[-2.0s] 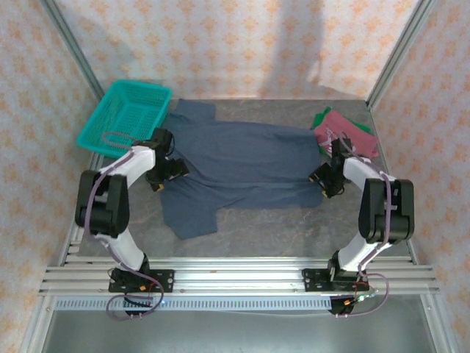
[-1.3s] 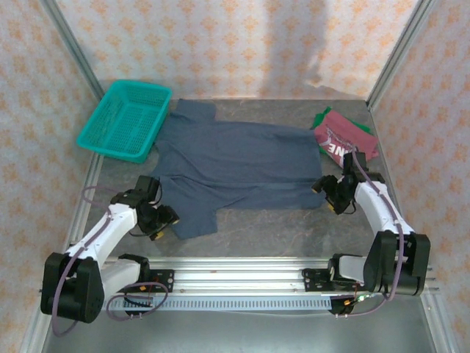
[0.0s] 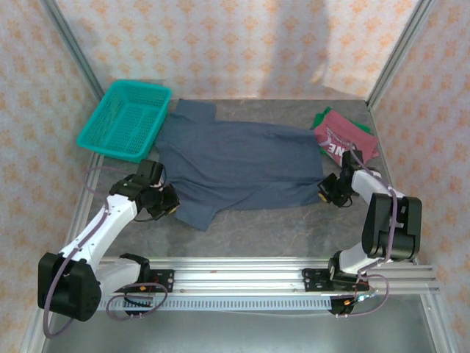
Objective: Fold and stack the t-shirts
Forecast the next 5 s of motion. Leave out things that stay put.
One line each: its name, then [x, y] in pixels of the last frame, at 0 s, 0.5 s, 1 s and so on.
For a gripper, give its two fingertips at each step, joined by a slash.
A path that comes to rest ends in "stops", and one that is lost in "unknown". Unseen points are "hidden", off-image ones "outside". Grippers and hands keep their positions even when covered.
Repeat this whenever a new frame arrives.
robot's left gripper: [176, 205]/[176, 205] [166, 207]/[166, 207] [160, 223]/[160, 223] [165, 188]/[165, 188] [166, 172]/[166, 172] [171, 164]/[173, 164] [150, 156]/[170, 148] [142, 205]/[158, 193] [148, 200]/[158, 190] [151, 196]/[151, 196] [142, 212]/[143, 210]
robot's right gripper: [322, 196]/[322, 196] [327, 204]/[327, 204] [328, 214]/[328, 214] [327, 200]/[327, 200] [326, 190]/[327, 191] [323, 178]/[327, 182] [323, 167]/[335, 178] [316, 199]/[327, 210] [322, 204]/[326, 209] [326, 204]/[326, 204] [331, 210]/[331, 210]

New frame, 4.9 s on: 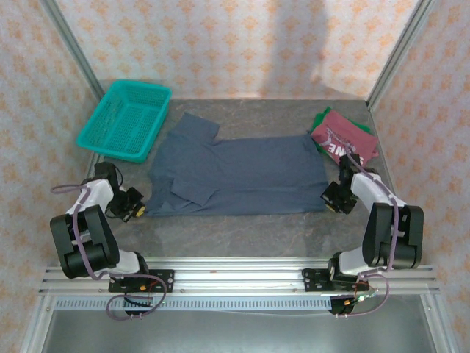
robot's left gripper: [141, 210]/[141, 210] [147, 190]/[156, 183] [161, 204]/[170, 200] [173, 201]/[174, 201] [165, 188]/[165, 188] [156, 186]/[163, 182] [170, 186]/[183, 176] [192, 194]/[200, 183] [196, 198]/[203, 187] [199, 196]/[203, 190] [207, 175]/[207, 175]
robot's right gripper: [331, 207]/[331, 207] [329, 214]/[330, 215] [329, 214]/[329, 215] [329, 214]/[329, 215] [329, 214]/[329, 215] [328, 214]/[329, 215] [317, 202]/[333, 214] [306, 181]/[325, 196] [298, 172]/[317, 186] [293, 174]/[311, 187] [292, 182]/[306, 193]

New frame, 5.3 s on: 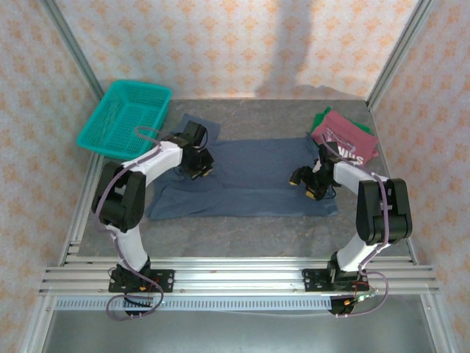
blue-gray t-shirt: [234, 174] [234, 174] [235, 175] [236, 176] [236, 176] [235, 188] [234, 197] stops
robot's left gripper: [209, 170]/[209, 170] [207, 174]/[211, 173] [204, 155]/[219, 147] [175, 185]/[190, 174] [162, 210]/[174, 203] [156, 232]/[169, 224] [152, 235]/[168, 222] [173, 126]/[193, 119] [168, 127]/[186, 121] [171, 134]/[186, 130] [176, 137]/[186, 134]
robot's right gripper: [293, 183]/[307, 194] [293, 184]/[307, 194] [295, 187]/[311, 197] [307, 178]/[326, 189] [308, 201]/[322, 211] [310, 210]/[323, 220] [312, 216]/[331, 229] [314, 149]/[328, 156] [311, 154]/[322, 159] [312, 155]/[312, 155] [309, 157]/[309, 157]

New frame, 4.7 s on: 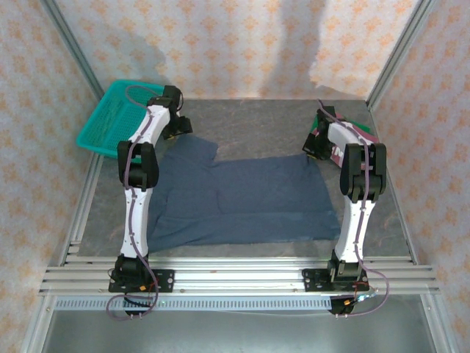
blue-gray t-shirt: [234, 197] [234, 197] [234, 198] [235, 198] [236, 207] [238, 214] stops
robot's left gripper: [172, 136]/[186, 132] [180, 135]/[184, 134] [183, 134]/[183, 134] [170, 127]/[170, 127] [155, 168]/[155, 168] [147, 210]/[147, 210] [138, 212]/[155, 202] [176, 196]/[189, 195] [180, 198]/[191, 199] [189, 200]/[189, 200] [190, 216]/[190, 216]
robot's right gripper: [310, 155]/[311, 155] [309, 157]/[309, 157] [312, 153]/[312, 153] [317, 152]/[317, 152] [325, 174]/[325, 174] [328, 197]/[329, 197] [323, 196]/[341, 206] [304, 183]/[324, 197] [301, 186]/[320, 200] [301, 184]/[320, 198] [301, 182]/[319, 196]

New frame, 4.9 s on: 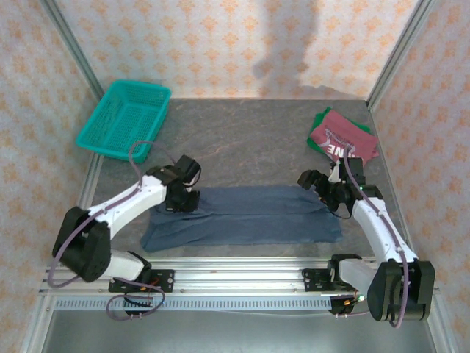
blue-gray t-shirt: [239, 215] [239, 216] [244, 209] [252, 196] [256, 185] [242, 178] stops
robot's left gripper: [190, 208]/[190, 208] [179, 230]/[198, 228] [174, 208]/[187, 204] [182, 190]/[192, 188] [216, 135]/[226, 133] [226, 122]/[235, 119] [227, 117]/[240, 109] [224, 106]/[246, 99] [208, 246]/[228, 242] [228, 247]/[242, 240] [230, 249]/[238, 245]
robot's right gripper: [301, 182]/[319, 196] [300, 181]/[318, 196] [304, 193]/[317, 201] [317, 204]/[328, 209] [297, 215]/[307, 221] [256, 219]/[267, 227] [262, 226]/[278, 239] [280, 212]/[300, 222] [276, 224]/[293, 228] [277, 225]/[293, 229] [279, 228]/[294, 231]

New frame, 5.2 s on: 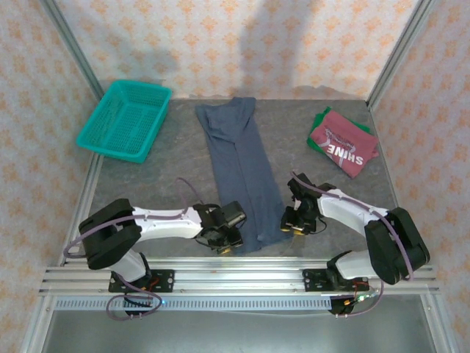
blue-gray t-shirt: [245, 178] [243, 175] [240, 177] [237, 167] [234, 153] [234, 150] stops
robot's left gripper: [231, 248]/[239, 245] [249, 240]/[249, 240] [226, 244]/[226, 244] [220, 220]/[220, 220] [211, 176]/[211, 176] [209, 159]/[209, 159] [211, 158]/[211, 158] [196, 109]/[208, 100] [202, 174]/[217, 165] [211, 190]/[223, 181] [211, 191]/[220, 184]
robot's right gripper: [284, 229]/[294, 232] [283, 232]/[283, 232] [283, 239]/[283, 239] [276, 213]/[276, 213] [268, 163]/[268, 163] [262, 149]/[262, 149] [262, 149]/[262, 149] [268, 94]/[271, 106] [263, 161]/[272, 171] [259, 179]/[265, 187] [261, 181]/[264, 186]

